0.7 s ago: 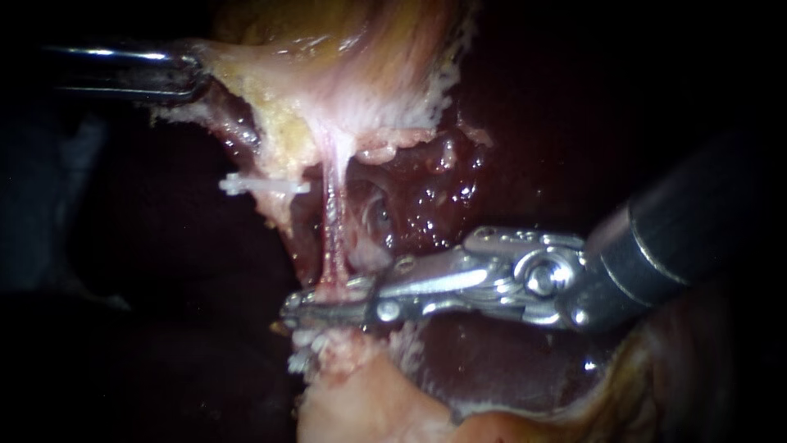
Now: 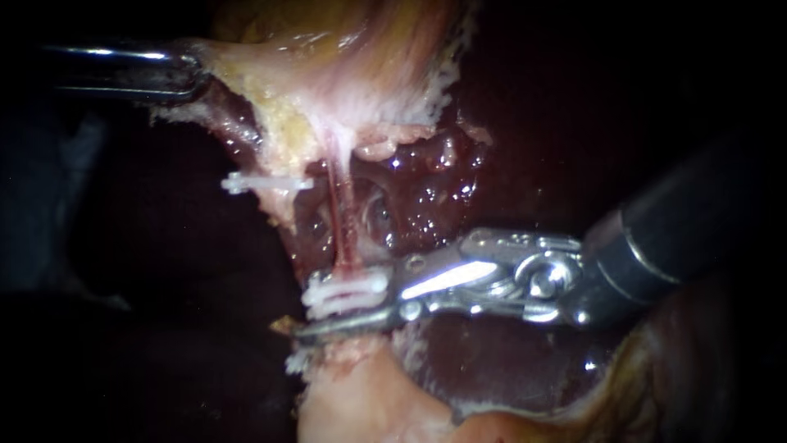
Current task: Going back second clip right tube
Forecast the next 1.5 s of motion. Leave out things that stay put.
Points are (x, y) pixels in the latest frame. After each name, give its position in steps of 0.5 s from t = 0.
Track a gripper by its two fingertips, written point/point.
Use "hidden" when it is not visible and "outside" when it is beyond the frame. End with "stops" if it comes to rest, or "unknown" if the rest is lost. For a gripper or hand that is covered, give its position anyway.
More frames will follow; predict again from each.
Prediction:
yellowish gallbladder with ducts: (334, 75) (332, 74) (341, 78) (350, 82)
left gripper: (207, 54)/(204, 89) (205, 54)/(203, 87) (229, 73)/(226, 104) (254, 92)/(249, 121)
right gripper: (310, 281)/(293, 333) (382, 239)/(375, 310) (424, 224)/(419, 299) (465, 210)/(462, 288)

